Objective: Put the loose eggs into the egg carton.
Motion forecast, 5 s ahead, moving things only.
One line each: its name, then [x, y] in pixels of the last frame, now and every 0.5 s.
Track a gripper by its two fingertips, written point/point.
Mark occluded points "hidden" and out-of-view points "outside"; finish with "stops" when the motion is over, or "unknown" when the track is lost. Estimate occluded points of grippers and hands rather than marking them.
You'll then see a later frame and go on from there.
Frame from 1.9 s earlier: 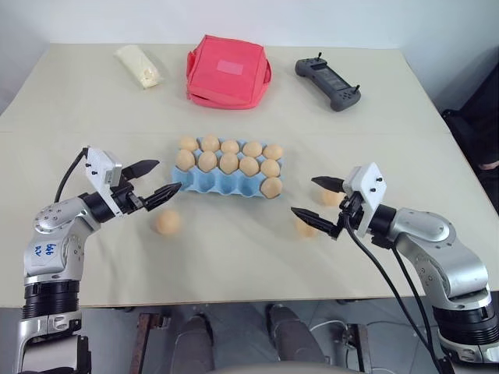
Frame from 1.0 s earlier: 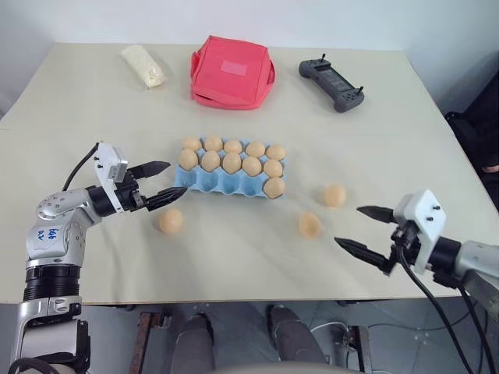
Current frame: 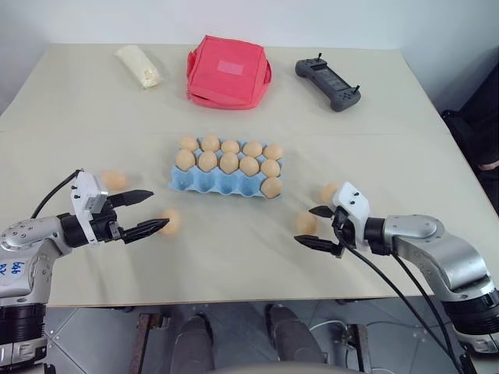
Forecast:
brown egg: [306, 224] [303, 208] [283, 200] [263, 191] [249, 185] [248, 185] [247, 185] [245, 185] [243, 185] [239, 185] [235, 185]
brown egg: [331, 195] [330, 190] [330, 192] [329, 193] [332, 194] [331, 196] [332, 197] [334, 198] [313, 193] [259, 180] [204, 168]
brown egg: [168, 222] [167, 223] [166, 223] [165, 223] [167, 224] [167, 224] [166, 224] [164, 225] [162, 226] [159, 227] [156, 228]
brown egg: [114, 181] [111, 182] [110, 182] [109, 182] [111, 182] [111, 182] [110, 183] [108, 184] [105, 185] [100, 186] [95, 188]
left gripper: [154, 193]/[170, 220] [150, 190]/[168, 217] [154, 184]/[172, 211] [157, 178]/[175, 205] [160, 174]/[178, 200] [161, 177]/[178, 203] [156, 178]/[174, 204] [151, 178]/[171, 205] [146, 180]/[167, 207] [137, 184]/[160, 210] [129, 189]/[154, 213]
right gripper: [309, 210]/[294, 238] [306, 197]/[291, 217] [296, 181]/[280, 204] [287, 164]/[270, 191] [308, 166]/[290, 193] [388, 204]/[366, 227] [362, 196]/[345, 212] [336, 188]/[325, 198] [303, 180]/[295, 188] [250, 169]/[242, 178] [197, 158]/[189, 168]

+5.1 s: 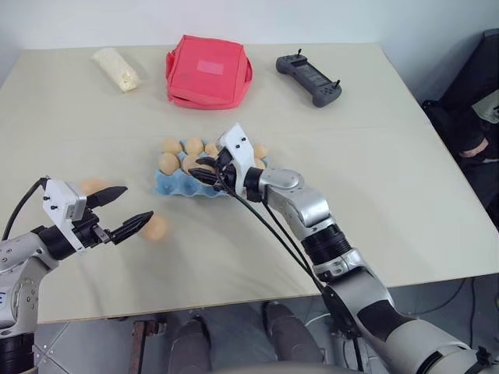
brown egg: hidden [229, 186] [233, 185] [234, 185] [233, 185] [235, 185] [239, 184] [243, 184] [250, 183] stops
brown egg: [203, 171] [205, 184] [209, 186] [210, 185] [209, 185] [211, 185] [215, 185] [219, 184] [226, 182] stops
brown egg: [155, 228] [150, 230] [154, 230] [156, 229] [155, 228] [157, 225] [168, 205] [190, 173] [204, 177] stops
brown egg: [94, 188] [88, 190] [93, 191] [94, 190] [93, 190] [94, 189] [100, 187] [106, 184] [112, 180] stops
left gripper: [128, 188]/[154, 212] [128, 184]/[155, 208] [98, 187]/[135, 201] [90, 221]/[133, 222] [121, 231]/[159, 232] [146, 216]/[179, 218] [158, 196]/[186, 199] [180, 163]/[206, 168] [181, 165]/[208, 176] [114, 185]/[150, 194] [75, 213]/[115, 219]
right gripper: [196, 161]/[188, 171] [199, 140]/[181, 167] [255, 159]/[249, 192] [284, 186]/[290, 220] [283, 193]/[291, 227] [280, 197]/[288, 232] [285, 193]/[290, 228] [292, 192]/[295, 227] [295, 194]/[297, 229] [296, 192]/[298, 227] [297, 185]/[299, 218]

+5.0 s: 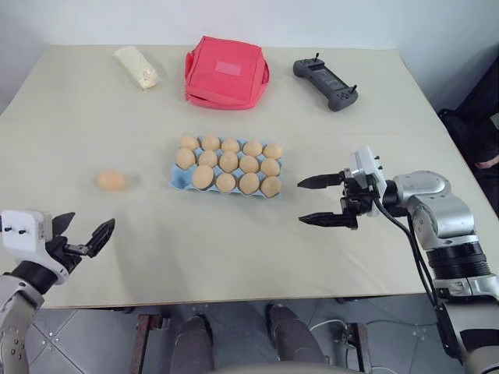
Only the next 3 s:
brown egg: [112, 181] [105, 182] [111, 184] [141, 175] [183, 177] stops
left gripper: [75, 213]/[115, 219] [87, 170]/[122, 172] [112, 173]/[134, 177] [145, 158]/[167, 169] [181, 150]/[206, 168] [153, 143]/[182, 161] [112, 167]/[140, 187]

